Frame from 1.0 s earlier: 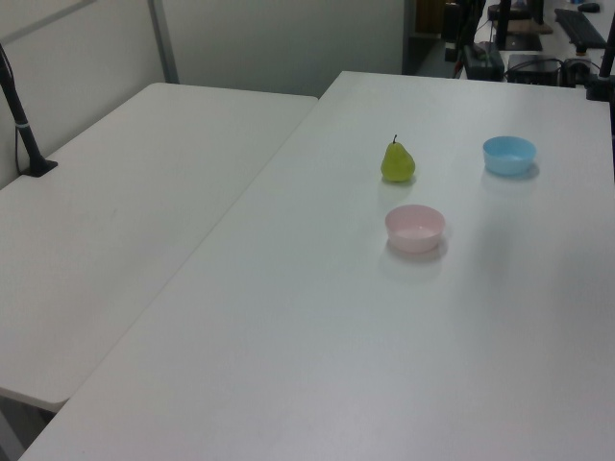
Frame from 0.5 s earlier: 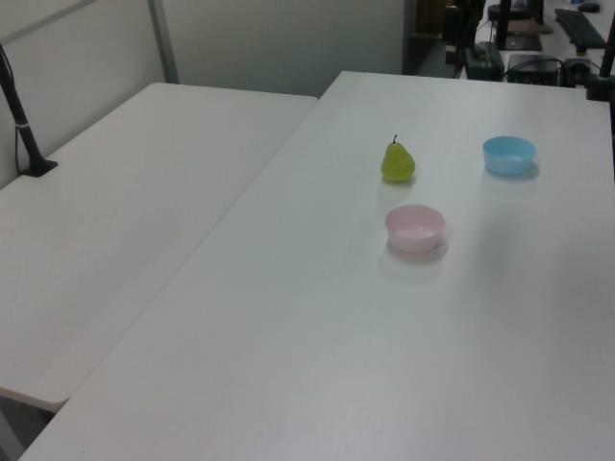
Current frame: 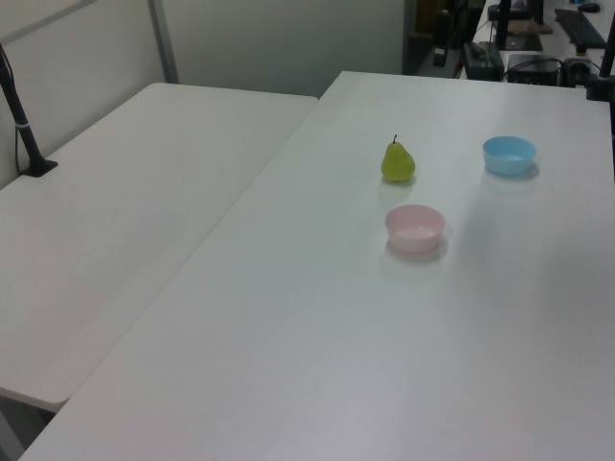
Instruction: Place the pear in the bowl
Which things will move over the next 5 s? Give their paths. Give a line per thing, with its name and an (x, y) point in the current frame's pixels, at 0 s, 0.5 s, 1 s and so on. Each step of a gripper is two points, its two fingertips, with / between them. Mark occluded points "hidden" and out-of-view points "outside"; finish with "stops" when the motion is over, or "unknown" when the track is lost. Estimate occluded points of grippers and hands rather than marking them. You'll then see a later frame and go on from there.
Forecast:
green pear: (398, 163) (398, 163) (398, 163) (398, 163) (397, 163) (405, 143) (417, 159) (419, 191) (417, 216) (419, 222) (419, 221)
gripper: (453, 49)/(440, 65) (427, 75)/(418, 93) (409, 117)/(400, 135) (405, 141)/(397, 161) (402, 158)/(395, 176) (404, 139)/(399, 154) (421, 151)/(414, 168) (426, 187)/(418, 205) (419, 212)/(411, 230) (417, 208)/(407, 232) (424, 144)/(410, 167)

